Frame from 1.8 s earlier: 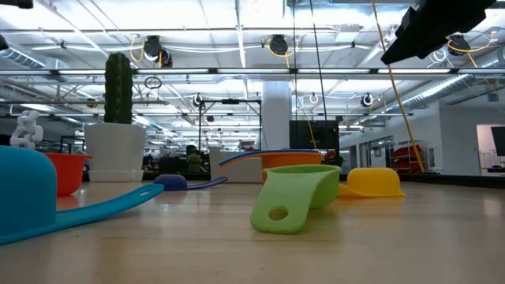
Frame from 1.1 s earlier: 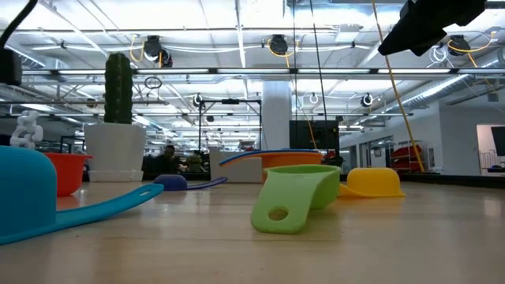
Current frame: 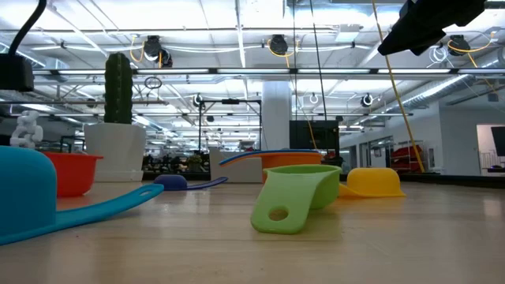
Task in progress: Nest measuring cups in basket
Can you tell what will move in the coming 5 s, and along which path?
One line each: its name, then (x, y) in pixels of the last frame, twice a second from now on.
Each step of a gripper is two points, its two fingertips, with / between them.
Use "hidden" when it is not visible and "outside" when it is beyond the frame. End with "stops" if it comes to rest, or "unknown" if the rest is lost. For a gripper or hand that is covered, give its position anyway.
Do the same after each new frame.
red measuring cup: (62, 171) (69, 171) (99, 136) (116, 152) (149, 122) (235, 23) (257, 23) (257, 46) (258, 63) (261, 59) (264, 55)
robot's left gripper: outside (8, 179)/outside (59, 138)/(47, 140) (88, 132)/(87, 132) (112, 114)/(111, 114) (202, 14)/(202, 15) outside outside (231, 38)/(230, 40) (234, 30)/(234, 31) (233, 27)/(233, 28)
robot's right gripper: (383, 45)/(380, 50) (381, 46)/(378, 51) (381, 46)/(378, 51) (381, 46)/(378, 51) (381, 46)/(378, 51) (378, 47)/(375, 51) (379, 47)/(375, 51) (374, 36)/(370, 41) (319, 11)/(311, 22) (298, 53)/(291, 62) (296, 57)/(293, 59)

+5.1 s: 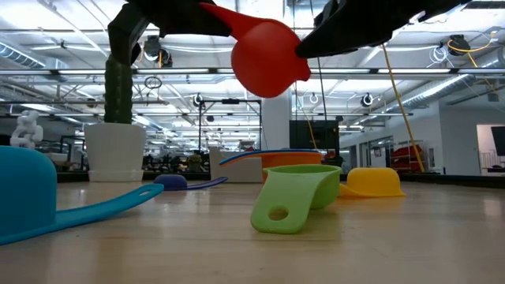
red measuring cup: (265, 54) (270, 56) (280, 61) (282, 81) (282, 118) (282, 131) (284, 151) (285, 159) stops
robot's left gripper: (233, 27)/(232, 30) (237, 26)/(234, 34) (203, 61)/(199, 78) (165, 81)/(164, 87) (145, 90)/(143, 92) (146, 89)/(144, 92) (146, 89)/(144, 91) (158, 94)/(159, 96) (201, 99)/(206, 102) (235, 124)/(242, 131) (241, 147)/(244, 153)
robot's right gripper: (295, 57)/(294, 57) (294, 60)/(294, 60) (312, 46)/(312, 46) (307, 77)/(307, 77) (309, 118)/(309, 118) (308, 133)/(308, 133) (313, 139)/(309, 136) (310, 132)/(302, 125) (328, 103)/(319, 102) (373, 99)/(358, 100) (387, 99)/(370, 101)

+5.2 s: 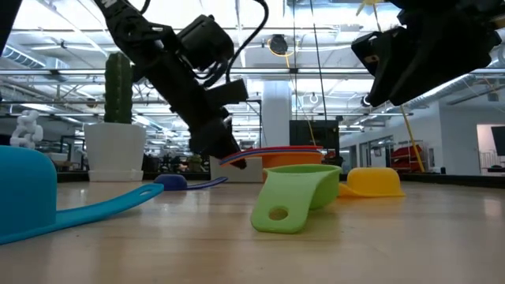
robot's left gripper: (244, 161)/(245, 167) (249, 159)/(249, 163) (236, 156)/(236, 158) (234, 97)/(239, 88) (228, 124)/(242, 123) (227, 144)/(245, 152) (236, 173)/(254, 186) (243, 168)/(255, 173) (246, 168)/(252, 172) (244, 166)/(253, 172) (247, 170)/(253, 173)
robot's right gripper: (388, 101)/(371, 102) (390, 104)/(373, 105) (389, 104)/(373, 105) (372, 107)/(358, 107) (343, 110)/(334, 107) (324, 94)/(316, 90) (323, 93)/(316, 89) (323, 93)/(316, 89) (323, 93)/(316, 89) (330, 89)/(321, 85) (332, 87)/(323, 84)

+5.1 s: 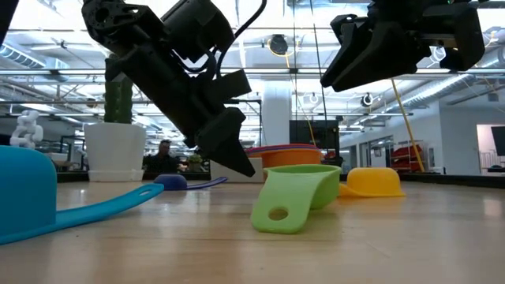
teal measuring cup: (33, 200) (33, 200) (33, 200) (33, 200) (33, 200) (33, 200) (40, 196) (33, 198) (84, 169) (159, 110) (215, 50)
robot's left gripper: (247, 170)/(253, 174) (231, 156)/(241, 160) (194, 130)/(192, 122) (182, 90)/(163, 70) (197, 87)/(169, 68) (185, 158)/(143, 154) (166, 207)/(120, 208) (149, 207)/(134, 205) (171, 147)/(170, 147) (197, 1)/(196, 1) outside
robot's right gripper: (332, 87)/(323, 84) (335, 86)/(326, 83) (351, 62)/(341, 65) outside outside outside outside outside outside outside outside/(323, 11)

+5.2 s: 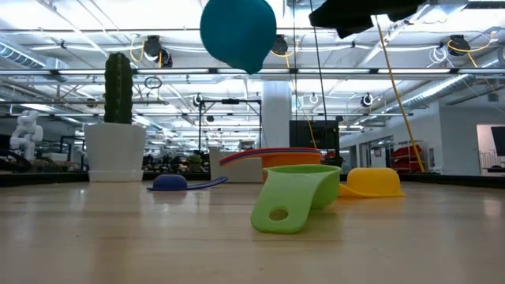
teal measuring cup: (238, 25) (238, 25) (253, 21) (268, 17) (282, 19) (287, 48) (285, 90) (285, 103) (284, 124) (285, 132) (284, 143)
robot's right gripper: (322, 12)/(311, 21) (304, 30)/(289, 41) (302, 19)/(284, 31) outside/(291, 9) (307, 15)/(305, 16) (304, 60)/(304, 60) (302, 103)/(302, 103) (304, 108)/(303, 108) (303, 137)/(303, 137) (307, 140)/(304, 138) (308, 141)/(303, 137)

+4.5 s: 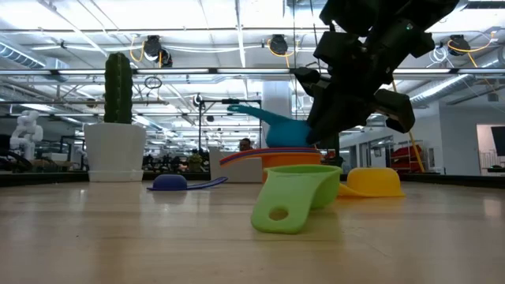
teal measuring cup: (285, 132) (284, 143) (285, 157) stops
robot's left gripper: outside outside outside (214, 44)/(222, 40) (225, 116)/(238, 121) (230, 124)/(243, 130) (238, 141)/(250, 148) (236, 149)/(246, 162) (236, 161)/(243, 171) stops
robot's right gripper: (307, 140)/(304, 138) (308, 141)/(303, 137) (309, 141)/(301, 136) (310, 120)/(302, 117) (330, 92)/(322, 91) (342, 89)/(334, 89) (344, 89)/(336, 90) (346, 91)/(338, 92) stops

